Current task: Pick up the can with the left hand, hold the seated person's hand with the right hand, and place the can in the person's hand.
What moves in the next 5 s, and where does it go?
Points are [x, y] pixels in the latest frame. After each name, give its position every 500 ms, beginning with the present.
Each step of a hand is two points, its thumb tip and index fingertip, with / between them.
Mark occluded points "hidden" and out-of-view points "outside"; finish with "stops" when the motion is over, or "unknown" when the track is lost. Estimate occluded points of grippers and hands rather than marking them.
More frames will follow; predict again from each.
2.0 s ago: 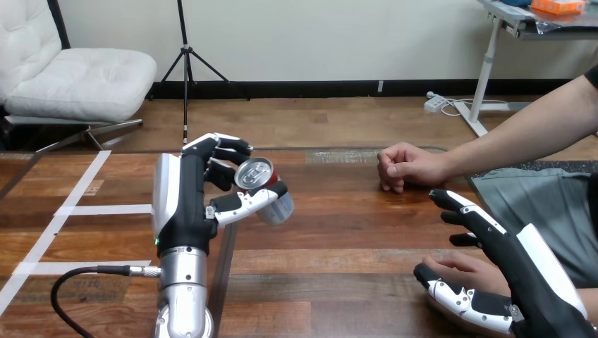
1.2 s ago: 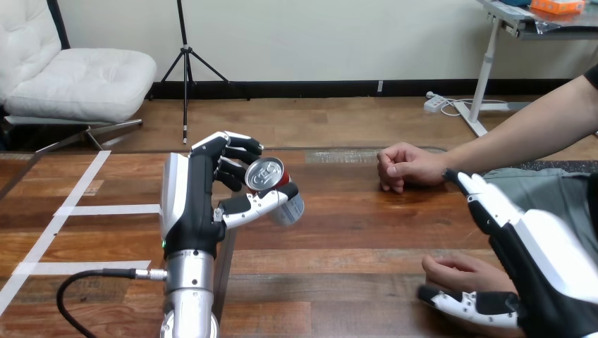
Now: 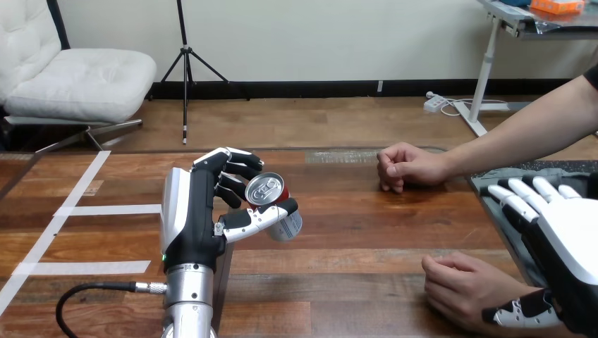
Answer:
right robot hand: [484, 314]/[482, 190] [492, 331]/[484, 215] [501, 337]/[490, 232] [506, 337]/[492, 246] [511, 337]/[498, 256] [513, 337]/[501, 265] [516, 337]/[507, 271] [516, 337]/[505, 273] [514, 337]/[504, 271] [514, 337]/[505, 268] [515, 337]/[511, 272]
human hand on the right: [435, 259]/[424, 260] [435, 259]/[424, 260] [435, 259]/[424, 260] [435, 259]/[424, 260] [434, 259]/[424, 260] [433, 259]/[423, 261] [430, 260]/[420, 261] [428, 260]/[418, 262] [423, 262]/[414, 265] stops

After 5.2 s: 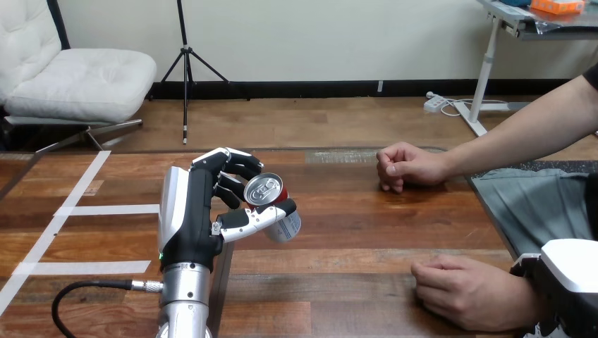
red and silver drink can: [273, 207] [272, 207] [272, 206] [272, 206] [272, 206] [273, 207] [281, 208] [300, 210] [326, 206] [352, 201] [373, 206]
left robot hand: [293, 204]/[261, 167] [293, 204]/[261, 167] [293, 204]/[261, 167] [292, 204]/[261, 167] [292, 204]/[261, 167] [294, 204]/[262, 168] [301, 206]/[270, 169] [320, 207]/[289, 169] [347, 204]/[315, 164] [375, 200]/[343, 157] [396, 206]/[368, 160]
right robot hand: [516, 337]/[513, 274] [516, 337]/[519, 277] [515, 337]/[522, 277] [515, 333]/[522, 275] [514, 331]/[522, 273] [513, 327]/[521, 269] [510, 321]/[517, 262] [503, 310]/[509, 251] [494, 300]/[500, 240] [486, 292]/[491, 231] [482, 291]/[488, 229]
human hand on the right: [424, 262]/[413, 266] [428, 262]/[416, 266] [430, 261]/[419, 266] [431, 261]/[421, 265] [430, 261]/[418, 266] [426, 261]/[414, 265] [419, 253]/[400, 261] [411, 234]/[378, 259] [402, 215]/[360, 257] [394, 201]/[348, 255] [394, 194]/[341, 252]

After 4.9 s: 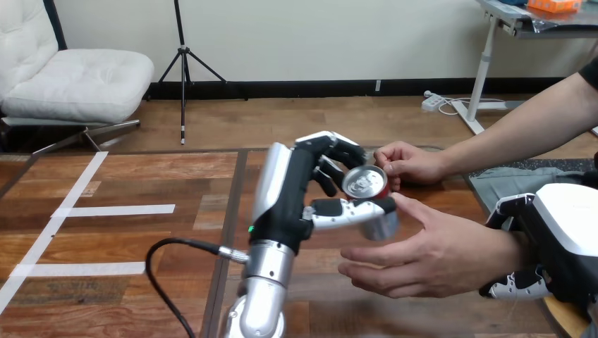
red and silver drink can: [370, 203] [386, 217] [394, 225] [399, 228] [401, 229] [402, 228] stops
left robot hand: [392, 203]/[363, 157] [409, 221]/[384, 174] [418, 229]/[395, 182] [423, 233]/[400, 186] [426, 234]/[403, 187] [427, 233]/[404, 186] [428, 232]/[406, 185] [429, 233]/[407, 183] [435, 234]/[416, 166] [454, 245]/[413, 145] [459, 246]/[412, 140]
human hand on the right: [392, 195]/[341, 252] [398, 190]/[340, 251] [402, 197]/[352, 245] [404, 208]/[372, 243] [406, 209]/[374, 243] [407, 209]/[375, 242] [407, 209]/[376, 241] [407, 210]/[376, 242] [408, 211]/[377, 242] [409, 210]/[378, 237] [410, 210]/[379, 235]

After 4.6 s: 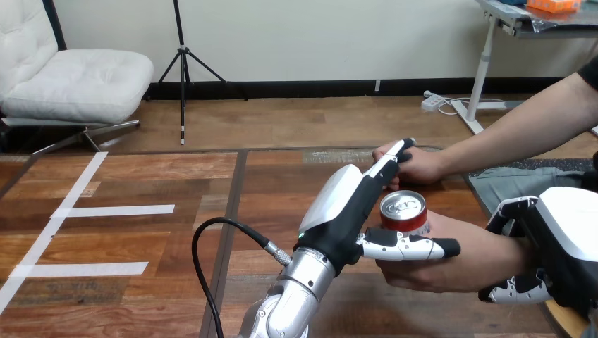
left robot hand: [458, 247]/[413, 141] [460, 245]/[411, 140] [461, 243]/[410, 138] [461, 243]/[409, 138] [461, 243]/[409, 138] [461, 243]/[409, 138] [460, 243]/[408, 138] [450, 232]/[397, 132] [403, 210]/[358, 127] [335, 194]/[302, 124] [281, 196]/[248, 124]
right robot hand: [480, 295]/[488, 232] [480, 297]/[487, 231] [480, 298]/[486, 230] [479, 306]/[478, 222] [478, 310]/[474, 214] [477, 312]/[472, 211] [475, 312]/[470, 211] [467, 309]/[465, 207] [451, 301]/[458, 194] [440, 296]/[456, 183] [438, 299]/[459, 183]

